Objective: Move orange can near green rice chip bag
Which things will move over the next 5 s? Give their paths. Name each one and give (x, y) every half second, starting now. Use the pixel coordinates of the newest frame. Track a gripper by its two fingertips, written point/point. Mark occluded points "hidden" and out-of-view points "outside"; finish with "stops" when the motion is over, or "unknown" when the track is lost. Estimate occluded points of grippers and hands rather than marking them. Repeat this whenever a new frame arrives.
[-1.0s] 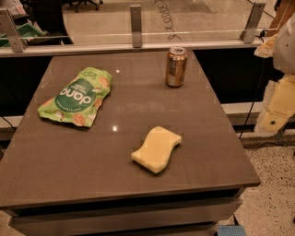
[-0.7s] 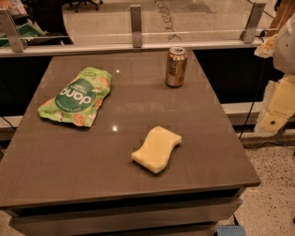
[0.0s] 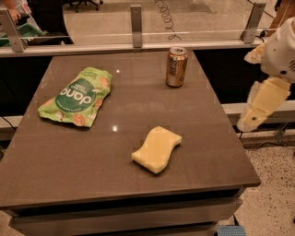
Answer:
orange can: (177, 67) (177, 67) (177, 67) (177, 67) (177, 67) (176, 68) (173, 69) (171, 70) (172, 69) (169, 68) (160, 67)
robot gripper: (241, 128)/(246, 59) (223, 115)/(232, 56) (204, 101)/(219, 54) (188, 91)/(205, 52) (177, 86)/(190, 53) (169, 82)/(178, 54) (165, 77)/(172, 56) (162, 73)/(167, 59) (163, 71)/(167, 58) (159, 70)/(164, 57) (150, 68)/(155, 55)

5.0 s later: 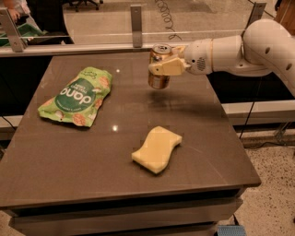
orange can: (160, 67) (140, 82) (123, 88) (111, 90) (103, 90) (99, 95) (98, 96) stops
green rice chip bag: (78, 97) (78, 97) (78, 97) (78, 97) (76, 98) (72, 98) stops
robot gripper: (150, 68)/(155, 55) (130, 83)/(134, 70) (113, 90)/(118, 77) (100, 92)/(105, 78) (93, 93)/(98, 79) (89, 98)/(94, 84) (87, 102)/(93, 85) (87, 104)/(92, 84) (88, 106)/(92, 83) (108, 103)/(113, 73) (129, 100)/(135, 62)

